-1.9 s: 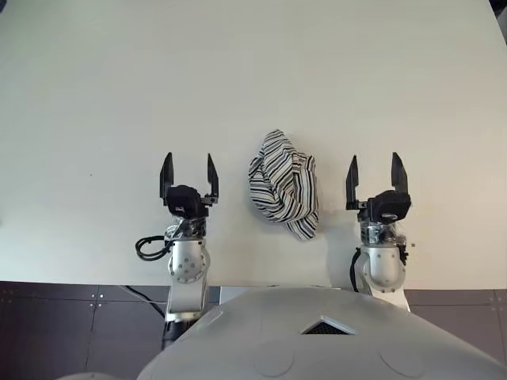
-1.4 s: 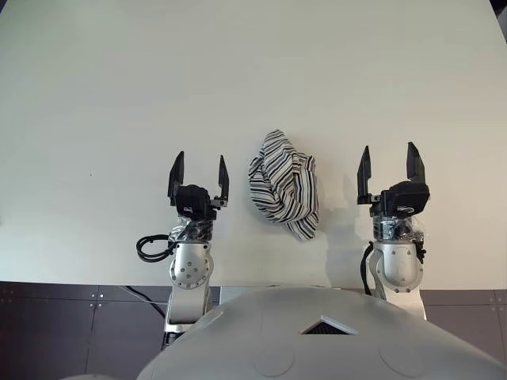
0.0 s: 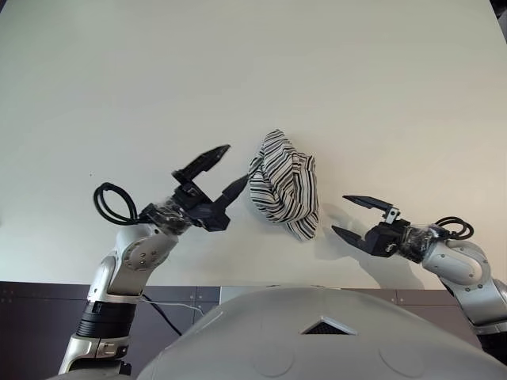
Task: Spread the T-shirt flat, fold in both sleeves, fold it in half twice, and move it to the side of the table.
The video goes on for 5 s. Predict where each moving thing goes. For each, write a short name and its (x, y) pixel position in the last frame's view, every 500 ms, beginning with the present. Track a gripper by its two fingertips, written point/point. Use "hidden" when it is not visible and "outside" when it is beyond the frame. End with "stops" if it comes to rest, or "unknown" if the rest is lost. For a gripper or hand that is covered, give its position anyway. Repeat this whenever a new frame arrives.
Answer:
striped T-shirt: (285, 184) (279, 174) (278, 169) (278, 169) (284, 165) (275, 162) (248, 153) (257, 178) (265, 169) (284, 169) (292, 177)
left gripper: (230, 145)/(249, 174) (264, 177)/(265, 204) (249, 167)/(250, 194) (251, 170)/(252, 196) (260, 172)/(258, 178) (253, 135)/(251, 145) (213, 101)/(216, 111) (231, 136)/(233, 148) (226, 116)/(230, 129) (219, 138)/(220, 145) (224, 155)/(225, 167)
right gripper: (342, 196)/(331, 226) (307, 196)/(294, 226) (326, 116)/(296, 155) (312, 169)/(296, 201) (314, 177)/(300, 206) (322, 165)/(305, 193) (343, 143)/(322, 171) (290, 196)/(284, 228) (296, 181)/(294, 212) (359, 158)/(356, 188) (387, 154)/(380, 184)

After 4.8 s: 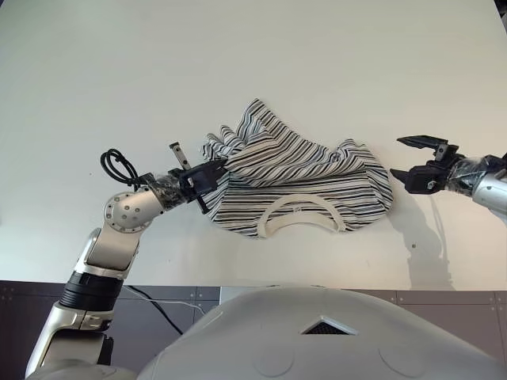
left gripper: (227, 159)/(227, 167) (218, 148)/(222, 166) (214, 170)/(216, 187) (211, 193)/(210, 209) (215, 196)/(211, 213) (230, 197)/(223, 215) (232, 205)/(228, 211) (227, 207)/(224, 210) (227, 207)/(223, 210) (226, 206)/(223, 210) (232, 188)/(229, 192)
right gripper: (396, 139)/(390, 169) (372, 176)/(365, 207) (369, 180)/(361, 211) (366, 185)/(356, 215) (365, 183)/(353, 213) (365, 182)/(352, 211) (378, 188)/(368, 218) (394, 180)/(388, 207) (372, 178)/(372, 203) (359, 183)/(364, 198) (362, 174)/(366, 183)

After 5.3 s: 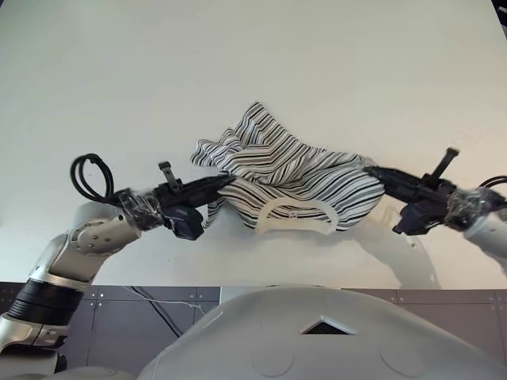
striped T-shirt: (285, 175) (277, 98) (276, 29) (298, 18) (299, 88) (299, 149) (298, 166) (299, 172) (299, 172) (298, 172) (285, 176)
left gripper: (235, 177)/(232, 181) outside outside outside outside (234, 174)/(231, 179) (241, 222)/(237, 229) (227, 229)/(227, 244) (229, 185)/(230, 198) (228, 167)/(229, 178) (216, 176)/(214, 186)
right gripper: (364, 169)/(368, 174) outside outside outside outside (396, 150)/(399, 156) (380, 205)/(384, 213) (386, 212)/(388, 230) (398, 198)/(392, 220) (402, 189)/(392, 213) (396, 184)/(387, 206)

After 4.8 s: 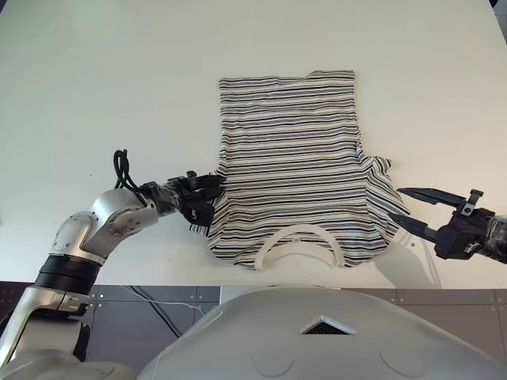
striped T-shirt: (295, 173) (279, 178) (278, 178) (278, 178) (278, 178) (278, 178) (279, 178) (280, 178) (281, 177) (286, 176) (291, 175)
left gripper: (226, 178)/(225, 188) (208, 171)/(208, 181) (187, 152)/(192, 163) (162, 166)/(173, 174) (172, 223)/(179, 228) (179, 229)/(181, 237) (177, 215)/(178, 220) (183, 201)/(185, 205) (189, 186)/(193, 189) (214, 186)/(223, 199) (240, 186)/(254, 208)
right gripper: (397, 189)/(387, 213) (388, 175)/(380, 195) (380, 168)/(375, 186) (398, 165)/(389, 185) (421, 153)/(403, 175) (425, 156)/(407, 178) (422, 159)/(405, 180) (416, 162)/(399, 182) (410, 164)/(394, 184) (401, 166)/(387, 187) (393, 169)/(379, 189)

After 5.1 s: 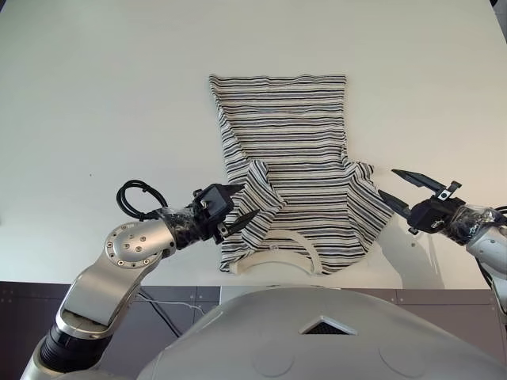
striped T-shirt: (292, 175) (292, 175) (292, 175) (292, 175) (291, 175) (284, 176) (279, 177) (284, 177) (289, 177) (294, 179) (296, 181)
left gripper: (245, 186)/(260, 210) (261, 184)/(274, 208) (276, 182)/(288, 206) (276, 193)/(285, 206) (254, 195)/(257, 199) (194, 183)/(198, 186) (152, 176)/(158, 179) (136, 170)/(146, 177) (120, 164)/(135, 174) (176, 142)/(187, 155) (260, 123)/(265, 138)
right gripper: (391, 169)/(378, 190) (385, 173)/(372, 194) (379, 177)/(367, 197) (378, 176)/(366, 196) (377, 177)/(365, 198) (378, 181)/(366, 200) (378, 180)/(368, 199) (380, 175)/(373, 193) (382, 169)/(378, 187) (397, 163)/(388, 182) (410, 154)/(395, 177)

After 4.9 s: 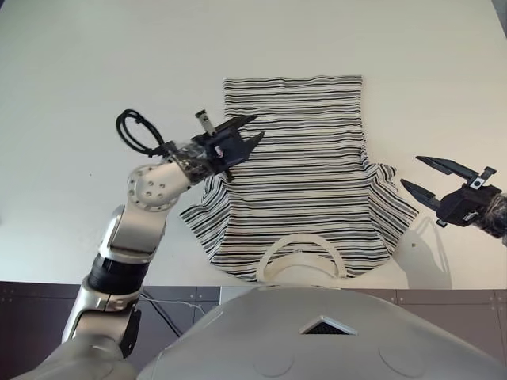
striped T-shirt: (296, 181) (294, 178) (287, 165) stops
left gripper: (257, 116)/(264, 132) (265, 139)/(268, 153) (239, 132)/(244, 144) (172, 165)/(186, 171) (174, 171)/(184, 176) (176, 178)/(182, 181) (177, 179)/(181, 182) (177, 172)/(181, 174) (172, 178)/(181, 179) (173, 180)/(184, 181) (158, 177)/(172, 178)
right gripper: (415, 157)/(400, 180) (391, 148)/(379, 171) (384, 154)/(371, 176) (399, 162)/(383, 184) (402, 162)/(386, 183) (405, 162)/(388, 182) (406, 161)/(389, 182) (404, 161)/(388, 181) (401, 165)/(385, 185) (399, 168)/(384, 187) (398, 169)/(384, 189)

